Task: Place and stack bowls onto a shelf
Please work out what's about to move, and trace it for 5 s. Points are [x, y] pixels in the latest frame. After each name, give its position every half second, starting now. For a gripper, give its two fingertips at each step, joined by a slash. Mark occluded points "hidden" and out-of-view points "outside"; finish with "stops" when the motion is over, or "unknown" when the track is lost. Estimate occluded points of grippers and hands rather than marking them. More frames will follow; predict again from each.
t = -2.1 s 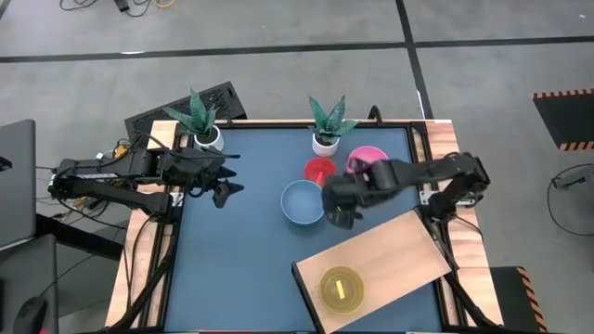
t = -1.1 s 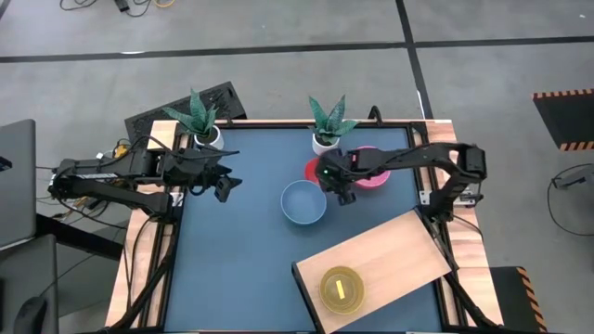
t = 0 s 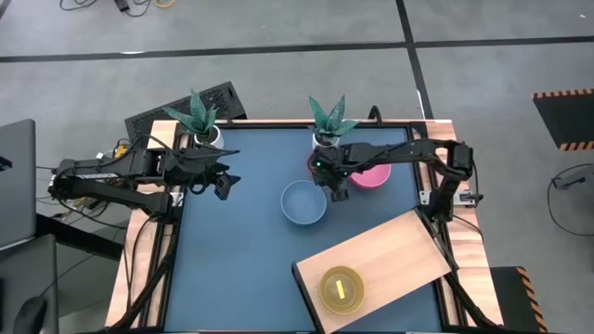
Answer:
small translucent red bowl: [323, 167] [317, 147] [328, 221] [338, 260] [344, 280] [346, 283] stops
robot's right gripper: [327, 180]/[326, 178] [316, 167]/[316, 165] [337, 243]/[336, 241] [348, 292]/[347, 290] [354, 305]/[354, 303] [359, 310]/[358, 308] [359, 312]/[356, 303] [354, 284]/[354, 274] [368, 175]/[373, 167] [378, 173]/[385, 164] [363, 183]/[367, 171]

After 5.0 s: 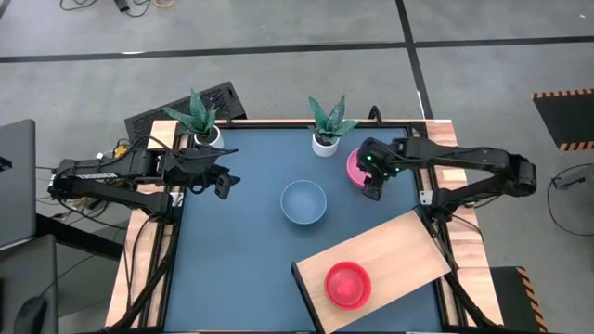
pink bowl: [368, 167] [368, 167] [368, 167] [368, 167] [366, 164] [369, 158] [380, 174] [399, 216] [407, 241] [405, 250] [404, 254]
robot's right gripper: [363, 183]/[367, 171] [361, 186]/[364, 176] [361, 187]/[362, 180] [363, 184]/[363, 180] [361, 178]/[361, 177] [363, 170]/[363, 169] [373, 190]/[373, 189] [401, 246]/[402, 244] [402, 278]/[402, 275] [397, 289]/[399, 279] [393, 288]/[394, 278]

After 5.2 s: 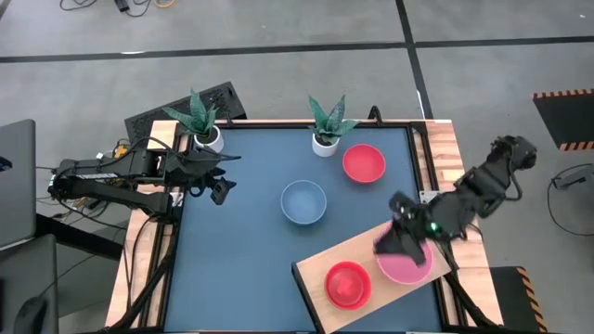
coral red bowl: [364, 164] [364, 164] [364, 164] [364, 163] [364, 161] [369, 159] [372, 153] [388, 182] [404, 211] [420, 240] [413, 246]
robot's right gripper: [375, 255]/[375, 248] [363, 177]/[369, 167] [358, 181]/[362, 169] [359, 183]/[362, 172] [359, 181]/[362, 170] [363, 179]/[364, 177] [363, 173]/[363, 172] [365, 168]/[365, 166] [393, 226]/[392, 225] [420, 268]/[420, 266] [406, 281]/[406, 279]

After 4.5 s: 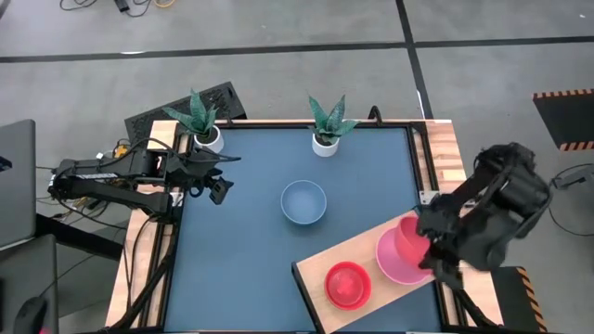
coral red bowl: [420, 240] [413, 246] [406, 251] [402, 255] stops
robot's right gripper: [420, 268]/[420, 266] [406, 281]/[406, 279] [401, 282]/[402, 277] [398, 279]/[399, 273] [403, 284]/[406, 272] [385, 272]/[387, 262] [380, 273]/[383, 264] [376, 264]/[379, 255] [374, 256]/[378, 249] [361, 247]/[366, 239] [308, 213]/[312, 203]

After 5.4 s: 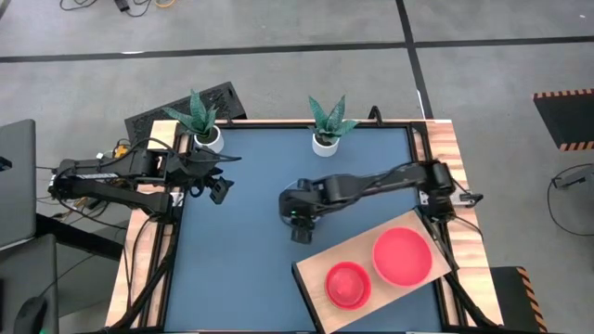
blue bowl: [303, 202] [303, 202] [303, 202] [303, 202] [304, 200] [299, 197] [306, 192] [321, 183] [398, 225] [413, 238] [406, 250]
robot's right gripper: [292, 222]/[293, 210] [291, 219]/[292, 209] [287, 222]/[289, 211] [291, 226]/[292, 216] [291, 221]/[292, 215] [291, 219]/[292, 217] [294, 204]/[294, 203] [313, 205]/[313, 203] [406, 246]/[406, 244] [413, 259]/[413, 257] [407, 278]/[407, 273]

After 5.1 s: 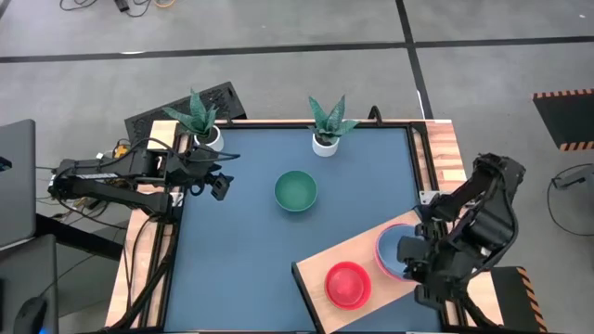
robot's right gripper: [406, 279]/[406, 273] [406, 280]/[406, 266] [401, 262]/[402, 254] [383, 273]/[384, 269] [388, 259]/[389, 257] [370, 216]/[371, 215] [329, 187]/[332, 183] [289, 195]/[294, 182] [281, 213]/[284, 201] [287, 211]/[289, 202] [290, 204]/[291, 203]

